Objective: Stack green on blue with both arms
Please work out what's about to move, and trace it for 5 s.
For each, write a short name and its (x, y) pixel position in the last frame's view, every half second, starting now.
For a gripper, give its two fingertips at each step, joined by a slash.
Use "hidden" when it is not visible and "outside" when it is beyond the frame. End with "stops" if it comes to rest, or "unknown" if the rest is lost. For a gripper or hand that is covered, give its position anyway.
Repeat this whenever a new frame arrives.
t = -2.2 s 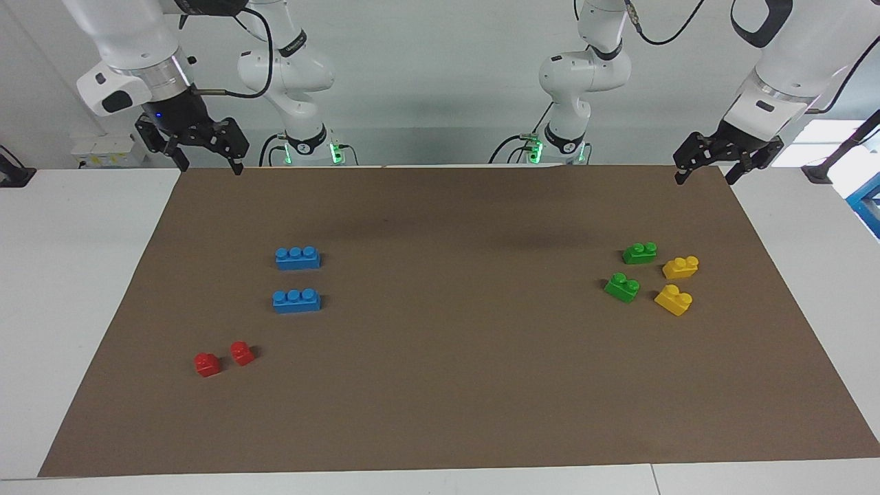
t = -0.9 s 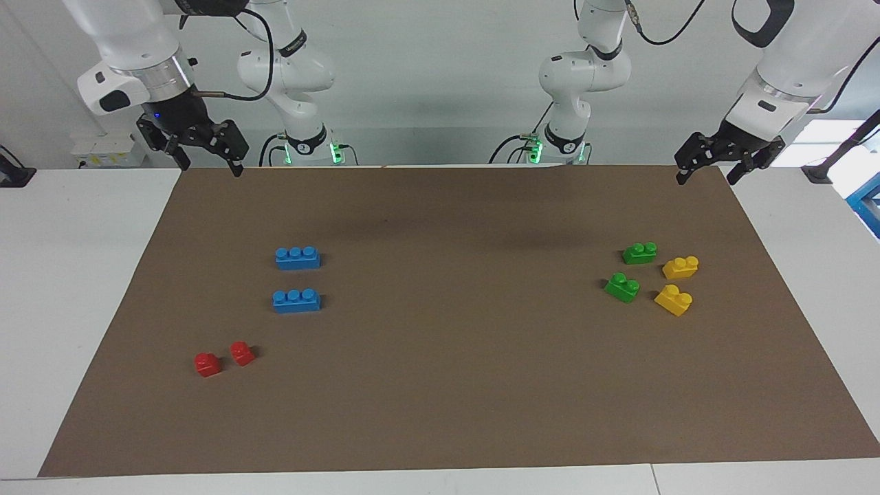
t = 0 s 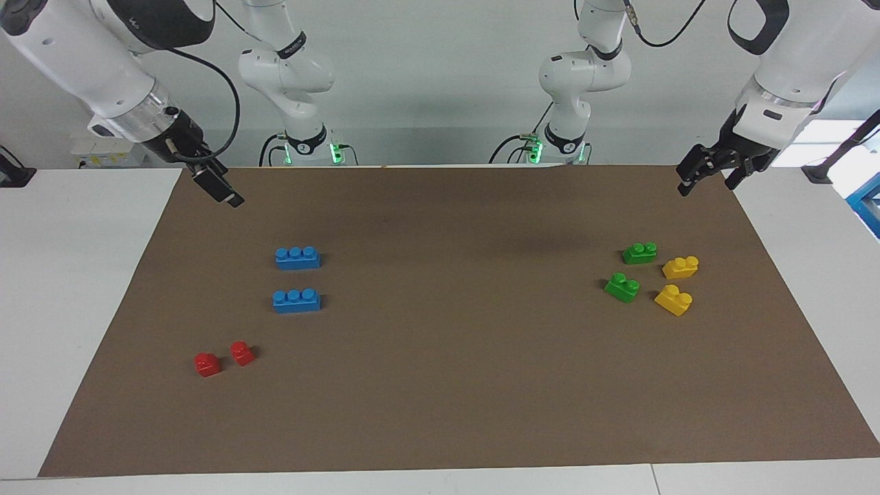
long blue brick: (297, 300) (297, 300) (297, 300) (297, 300) (297, 300) (297, 300) (297, 300) (300, 301) (350, 290) (442, 268) (457, 274)
robot's left gripper: (686, 192)/(729, 186) (685, 218)/(717, 201) (671, 243)/(693, 221) (652, 270)/(667, 246) (642, 292)/(654, 266) (631, 297)/(641, 271) (624, 298)/(634, 272) (622, 304)/(631, 279) (622, 306)/(630, 281) (623, 303)/(627, 289) (626, 303)/(629, 294)
robot's right gripper: (224, 175)/(239, 203) (243, 202)/(251, 234) (261, 244)/(261, 280) (272, 263)/(271, 298) (277, 277)/(277, 311) (284, 286)/(284, 319) (290, 292)/(291, 315) (299, 299)/(300, 311) (357, 269)/(357, 283) (437, 263)/(437, 276) (449, 270)/(450, 282)

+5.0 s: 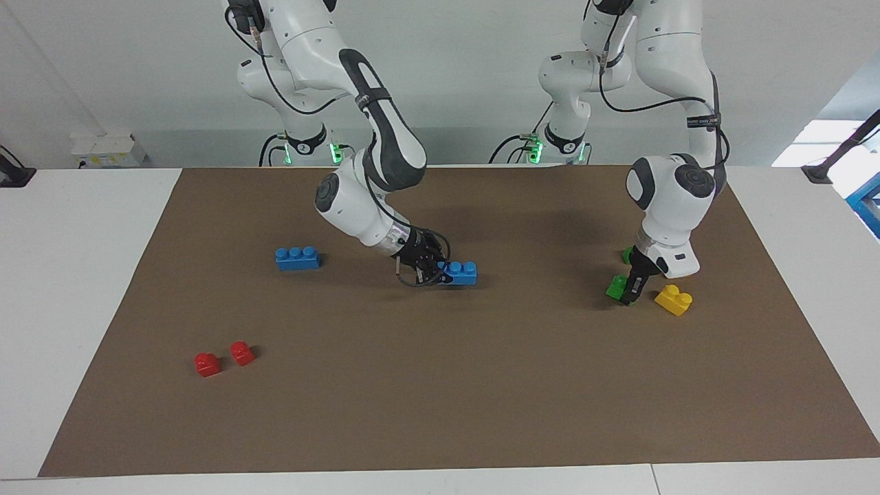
green brick: (623, 289) (611, 280) (581, 265) (524, 253) (492, 247) (475, 251) (468, 260) (467, 262) (466, 268) stops
robot's left gripper: (625, 303)/(628, 293) (617, 293)/(619, 283) (579, 277)/(579, 265) (528, 264)/(526, 252) (496, 259)/(492, 247) (480, 262)/(477, 252) (473, 271)/(470, 261) (472, 273)/(469, 263) (473, 277)/(470, 267) (473, 280)/(471, 269) (478, 287)/(472, 259)

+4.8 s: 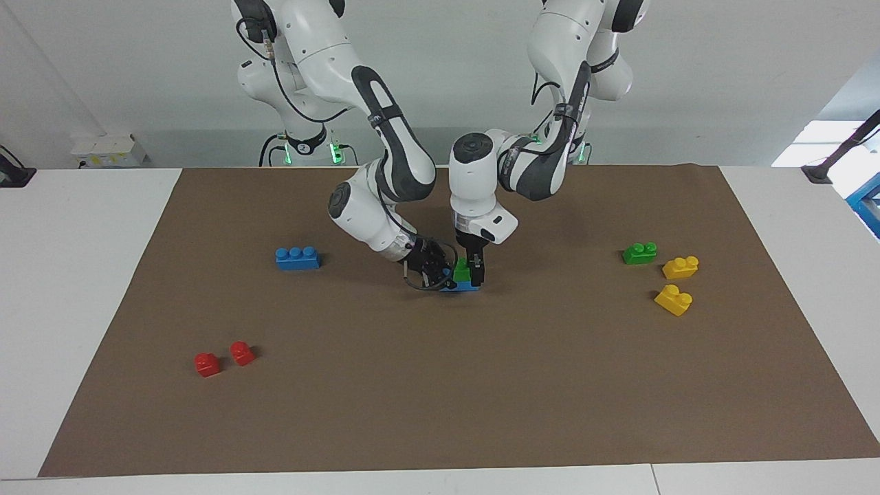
robot's left gripper: (476, 285)/(472, 264) (483, 286)/(477, 257) (505, 282)/(497, 252) (538, 265)/(533, 233) (593, 249)/(596, 218) (662, 231)/(680, 206) (706, 204)/(745, 193) (703, 195)/(746, 188) (699, 197)/(744, 195) (696, 197)/(742, 196) (690, 197)/(735, 197)
robot's right gripper: (455, 275)/(455, 286) (454, 273)/(455, 288) (448, 266)/(449, 297) (382, 278)/(380, 312) (279, 268)/(283, 302) (224, 247)/(244, 274) (200, 210)/(243, 217) (191, 169)/(242, 168) (196, 152)/(246, 152) (184, 155)/(235, 158) (187, 168)/(237, 170)

